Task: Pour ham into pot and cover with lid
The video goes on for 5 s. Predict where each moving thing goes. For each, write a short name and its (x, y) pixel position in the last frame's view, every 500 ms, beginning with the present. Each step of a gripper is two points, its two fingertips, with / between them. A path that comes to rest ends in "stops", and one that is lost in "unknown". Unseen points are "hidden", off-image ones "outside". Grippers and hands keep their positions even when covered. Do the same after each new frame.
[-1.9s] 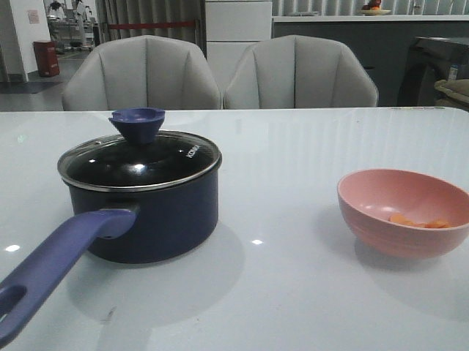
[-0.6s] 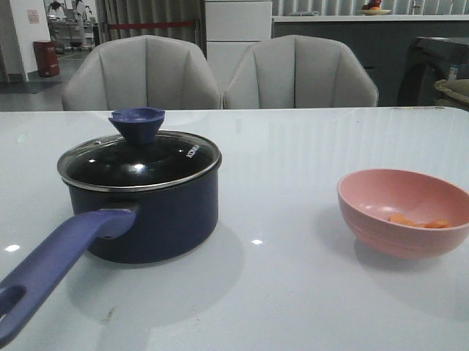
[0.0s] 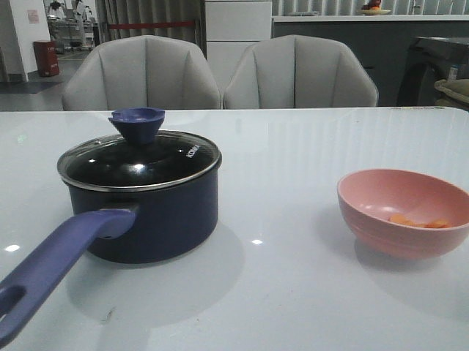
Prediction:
robot's left gripper: outside outside outside outside outside (79, 38)/(141, 22) (135, 82)/(192, 67) (147, 111)/(205, 101) (134, 125)/(194, 117) (139, 130)/(199, 122) (155, 125)/(194, 119)

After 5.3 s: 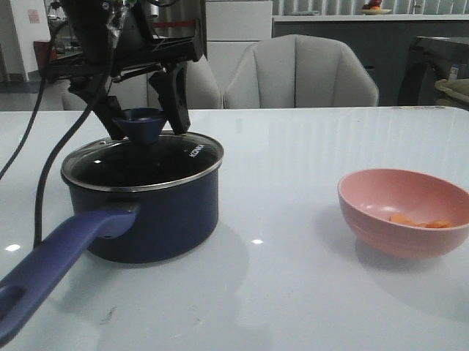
glass lid with blue knob: (142, 156) (144, 152) (146, 144) (138, 133) (92, 116) (6, 126) (2, 157) hidden hidden hidden hidden
dark blue saucepan: (132, 211) (135, 207) (138, 202) stops
robot's left gripper: (157, 125)/(196, 118) (164, 113)/(199, 106) (162, 106)/(196, 99) (160, 91)/(194, 84) (108, 68)/(142, 62) outside/(1, 64) outside outside outside outside outside

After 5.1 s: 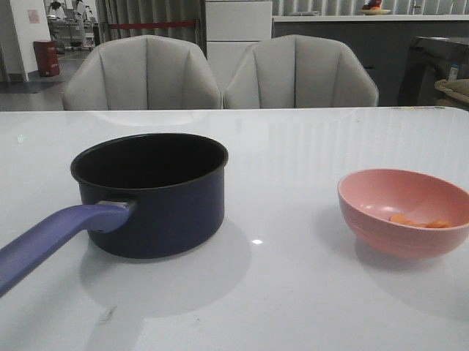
pink bowl: (405, 213) (405, 213) (405, 213) (405, 213) (405, 213) (405, 213) (405, 213) (405, 213) (404, 212) (351, 153) (258, 90)
orange ham slices: (418, 225) (418, 225) (418, 225) (418, 225) (418, 225) (418, 225) (418, 225) (418, 225) (417, 224) (360, 169) (266, 117)
robot's right gripper: outside outside outside outside outside outside outside (449, 184)/outside (459, 222)/outside (412, 160)/(428, 162) (295, 81)/(310, 79)

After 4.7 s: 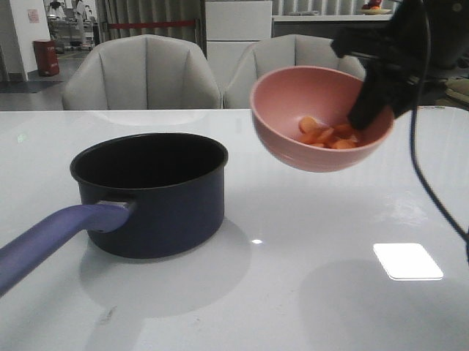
pink bowl: (321, 119) (222, 73) (174, 43) (139, 22) (152, 29) (159, 31) (139, 19) (132, 15) (127, 13) (125, 10) (150, 12)
orange ham slices: (328, 137) (230, 106) (182, 80) (147, 61) (157, 69) (165, 71) (146, 59) (140, 68) (137, 80) (133, 91) hidden
robot's right gripper: (362, 120)/(378, 121) (269, 57)/(284, 53) (204, 14)/(218, 8) (192, 2)/outside (200, 8)/(215, 5) (204, 20)/(218, 15) outside outside outside outside outside

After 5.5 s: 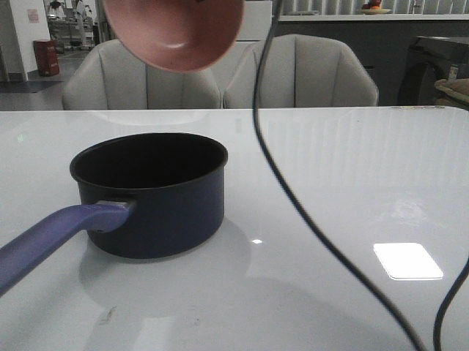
pink bowl: (173, 13) (295, 45) (377, 95) (401, 172) (412, 205) stops
robot's right gripper: outside (360, 31)/(375, 28) (446, 86)/(463, 87) (458, 189)/outside (455, 207)/outside (427, 109)/(464, 108) (451, 25)/outside outside outside outside outside

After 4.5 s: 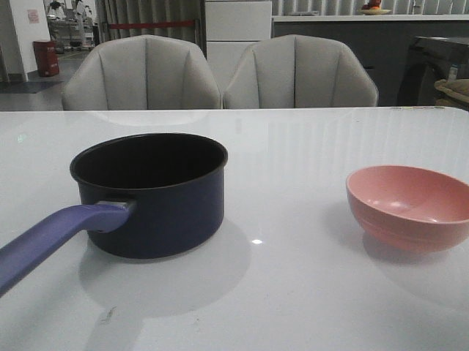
glass lid with blue knob: hidden hidden hidden hidden hidden hidden (0, 234) (1, 230) (2, 191) (4, 143) (48, 104)
robot's left gripper: outside outside outside outside outside outside outside outside outside outside (44, 69)/(80, 67)

